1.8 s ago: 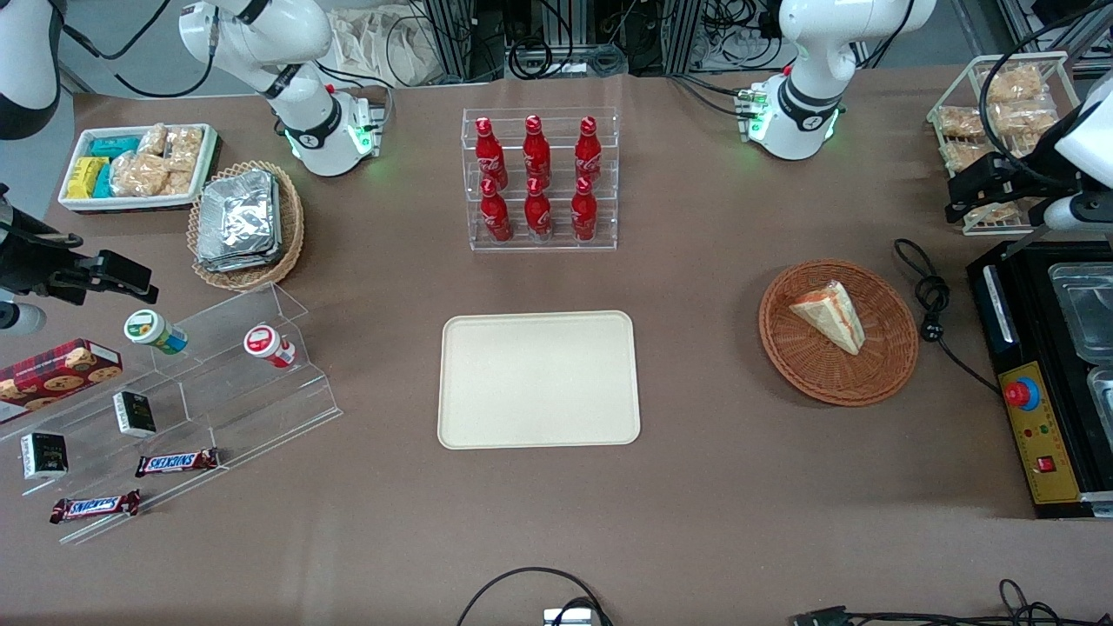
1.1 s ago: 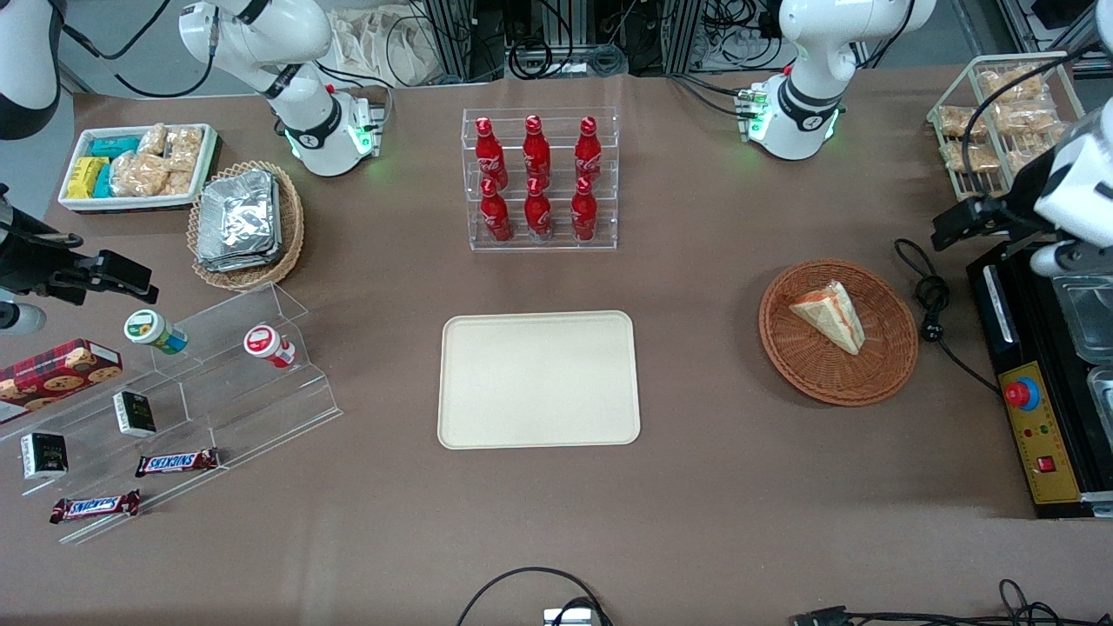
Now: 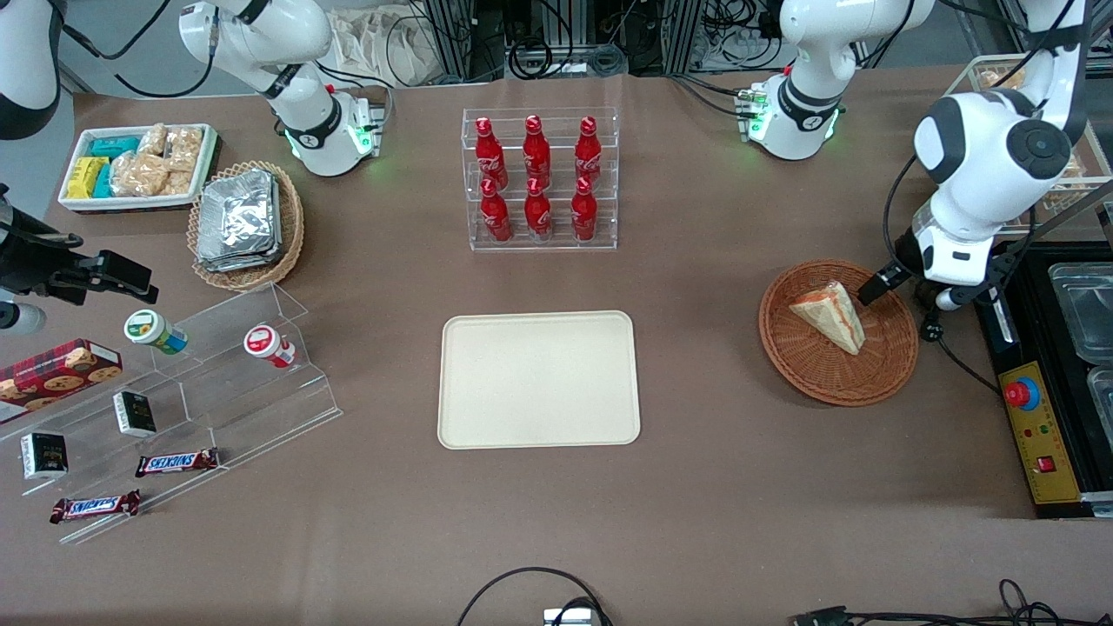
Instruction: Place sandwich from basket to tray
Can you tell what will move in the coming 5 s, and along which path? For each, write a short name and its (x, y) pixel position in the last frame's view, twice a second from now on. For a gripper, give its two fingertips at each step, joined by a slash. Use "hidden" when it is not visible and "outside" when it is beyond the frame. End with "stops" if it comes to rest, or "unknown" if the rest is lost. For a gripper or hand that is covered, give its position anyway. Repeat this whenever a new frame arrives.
wrapped triangular sandwich: (831, 315) (831, 315) (831, 315) (831, 315) (825, 319) (818, 314) (804, 311) (773, 321) (717, 337) (679, 350) (644, 362)
gripper: (864, 301)/(900, 275) (849, 322)/(879, 293) (835, 333)/(861, 303) (827, 338)/(852, 308) (820, 335)/(833, 319) (813, 325)/(821, 318) (799, 312)/(810, 307) (768, 313)/(778, 310) (709, 326)/(719, 325) (657, 341)/(667, 340) (609, 353)/(620, 354)

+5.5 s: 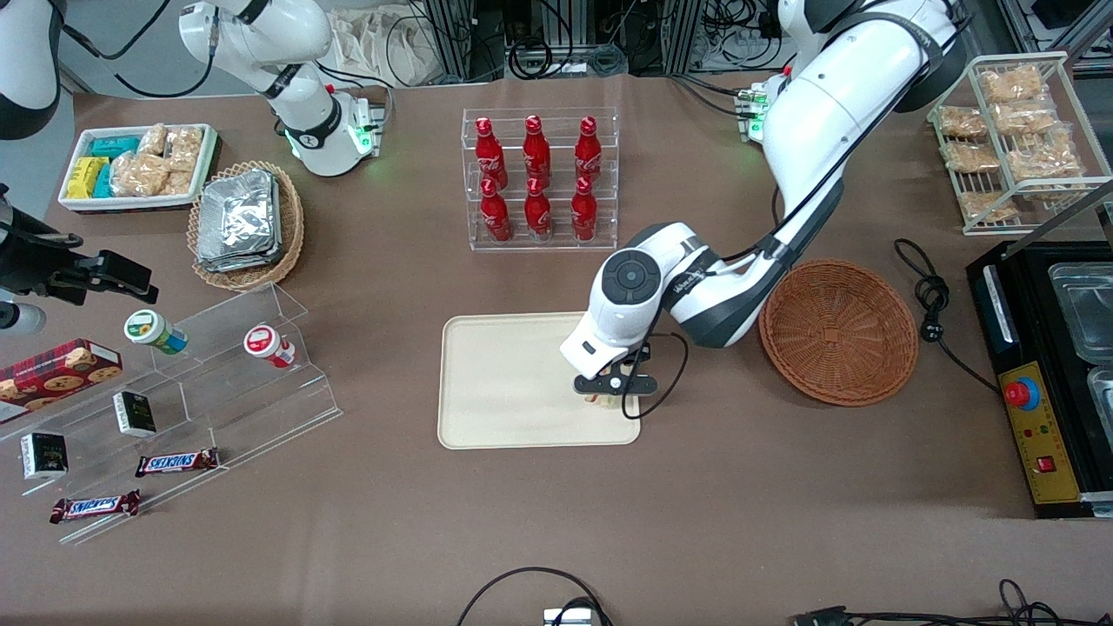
gripper: (600, 366)/(610, 366) (596, 365)/(606, 365) (587, 363)/(603, 364) (578, 364)/(617, 365) (573, 377)/(620, 375) (589, 398)/(641, 389) (683, 414)/(740, 392) (796, 400)/(861, 378) (870, 368)/(943, 354) (942, 311)/(1022, 302) (954, 244)/(1035, 237)

